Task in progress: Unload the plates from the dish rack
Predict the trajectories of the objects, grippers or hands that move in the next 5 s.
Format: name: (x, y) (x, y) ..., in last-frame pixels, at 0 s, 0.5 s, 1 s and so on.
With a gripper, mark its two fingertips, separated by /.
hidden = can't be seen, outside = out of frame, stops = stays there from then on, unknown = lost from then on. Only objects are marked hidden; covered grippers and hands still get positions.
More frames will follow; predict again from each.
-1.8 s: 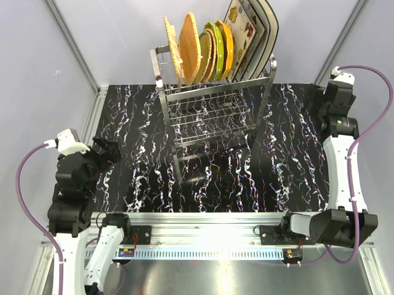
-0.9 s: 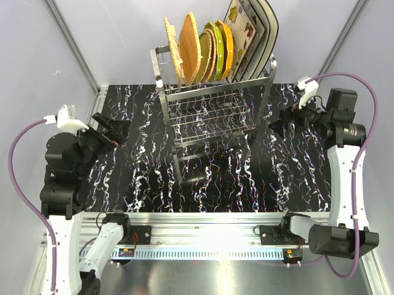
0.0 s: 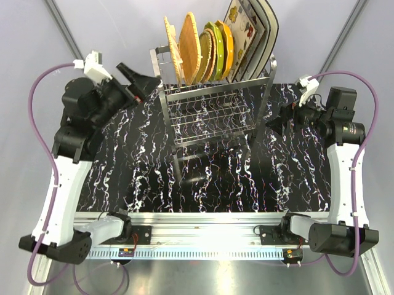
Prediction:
small rectangular wicker plate: (174, 52) (174, 52) (174, 52) (174, 52) (175, 51) (174, 46) (173, 39) (168, 35) (164, 39) (172, 64) (199, 119)
robot's left gripper: (144, 89)/(159, 79) (157, 54)/(172, 45) (166, 50)/(179, 43) (173, 47)/(181, 43) (177, 46)/(178, 46) (176, 44)/(178, 44) (171, 32)/(172, 31) (164, 28)/(165, 27) (157, 29)/(159, 28) (158, 57)/(160, 57) (190, 113)/(191, 115)
robot's right gripper: (267, 124)/(283, 114) (265, 120)/(281, 110) (264, 117)/(280, 108) (264, 115)/(280, 108) (264, 115)/(279, 108) (263, 115)/(278, 108) (263, 115)/(278, 108) (263, 115)/(277, 108) (263, 117)/(276, 109) (262, 119)/(274, 111) (261, 126)/(272, 118)

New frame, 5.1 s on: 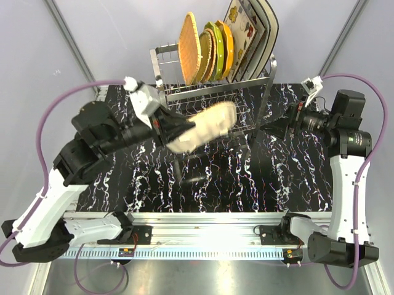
small rectangular wicker plate: (203, 127) (217, 164) (216, 166) (220, 157) (227, 151) (233, 148) (239, 149) (254, 147) (271, 139) (284, 128) (288, 114)
robot's left gripper: (195, 122)/(196, 123) (216, 164)/(217, 165) (219, 173)/(219, 174) (231, 168)/(232, 170) (242, 165)/(242, 166) (246, 167)/(246, 168) (240, 154)/(251, 179) (206, 149)/(226, 167) (188, 155)/(208, 167) (176, 158)/(196, 167) (171, 162)/(191, 169)
robot's right gripper: (261, 127)/(272, 120) (258, 134)/(267, 134) (254, 139)/(262, 144) (250, 144)/(254, 155) (250, 142)/(252, 153) (251, 145)/(251, 146) (256, 142)/(256, 142) (269, 143)/(269, 143) (289, 139)/(290, 139) (303, 125)/(304, 126) (301, 108)/(302, 109)

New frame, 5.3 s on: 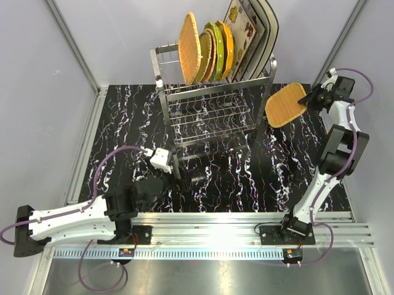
small rectangular wicker plate: (286, 105) (274, 100) (269, 101) (267, 103) stops
robot's left gripper: (172, 164)/(193, 170) (172, 162)/(193, 167) (172, 162)/(193, 166) (172, 162)/(193, 165) (172, 159)/(193, 162) (165, 145)/(187, 147) (161, 101)/(185, 98) (176, 61)/(198, 52) (190, 50)/(207, 39) (191, 46)/(206, 38) (193, 46)/(203, 41)
robot's right gripper: (299, 103)/(300, 103) (287, 98)/(287, 99) (282, 100)/(284, 101) (279, 107)/(283, 109) (277, 109)/(284, 114) (278, 107)/(290, 113) (285, 105)/(301, 107) (281, 122)/(297, 121) stops

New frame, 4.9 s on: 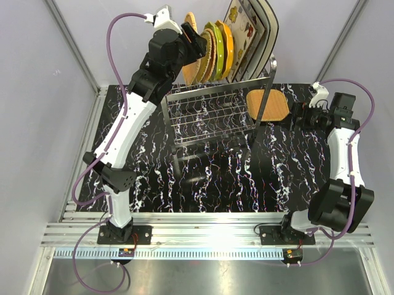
large rectangular wicker plate: (190, 49) (189, 49) (185, 49) (187, 49) (190, 49) (190, 48) (187, 48) (184, 34) (187, 31) (196, 45) (199, 92)
robot's left gripper: (192, 46)/(205, 41) (193, 43)/(201, 41) (182, 39)/(187, 37) (178, 46)/(189, 44) (178, 32)/(193, 28) (194, 49)/(208, 46) (191, 48)/(193, 47) (187, 33)/(189, 32) (187, 29)/(189, 28) (190, 54)/(192, 56) (194, 108)/(195, 110)
robot's right gripper: (279, 124)/(296, 123) (279, 123)/(296, 123) (280, 121)/(296, 121) (280, 119)/(296, 120) (280, 119)/(296, 120) (280, 119)/(296, 119) (280, 119)/(296, 120) (279, 119)/(295, 120) (279, 118)/(295, 119) (281, 115)/(297, 114) (279, 104)/(292, 100)

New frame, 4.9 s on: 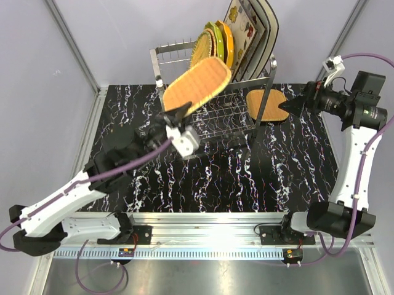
large rectangular wicker plate: (197, 87) (216, 123) (228, 141) (233, 143) (235, 145) (238, 146) (246, 143) (267, 135) (283, 127) (293, 116) (296, 103)
robot's left gripper: (194, 104)/(195, 106) (212, 147)/(212, 149) (225, 161)/(225, 162) (230, 163)/(230, 164) (233, 164)/(233, 166) (232, 157)/(235, 171) (219, 155)/(228, 176) (200, 157)/(215, 177) (182, 155)/(203, 170) (177, 156)/(198, 169) (174, 155)/(195, 165)
robot's right gripper: (279, 105)/(292, 101) (277, 105)/(282, 105) (263, 125)/(267, 127) (251, 139)/(256, 143) (250, 144)/(251, 145) (252, 143)/(253, 144) (261, 141)/(262, 141) (281, 134)/(282, 135) (298, 125)/(299, 125) (307, 114)/(308, 114) (309, 102)/(310, 102)

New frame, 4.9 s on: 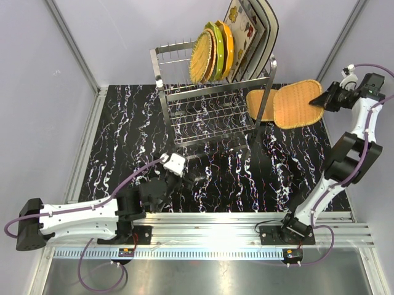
large rectangular wicker plate: (298, 104) (285, 96) (277, 93) (271, 95) (271, 98) (272, 100) (269, 103) stops
robot's left gripper: (174, 155)/(196, 166) (176, 152)/(198, 161) (177, 150)/(199, 159) (178, 148)/(200, 157) (179, 148)/(201, 157) (179, 148)/(201, 156) (177, 146)/(199, 153) (171, 144)/(193, 146) (178, 115)/(201, 117) (181, 74)/(205, 74) (196, 66)/(211, 68)
robot's right gripper: (310, 103)/(311, 104) (295, 94)/(296, 95) (287, 93)/(288, 93) (280, 94)/(281, 95) (280, 94)/(282, 95) (278, 95)/(289, 98) (274, 100)/(289, 100) (276, 105)/(291, 103) (278, 105)/(295, 102) (270, 128)/(285, 125) (266, 136)/(280, 135)

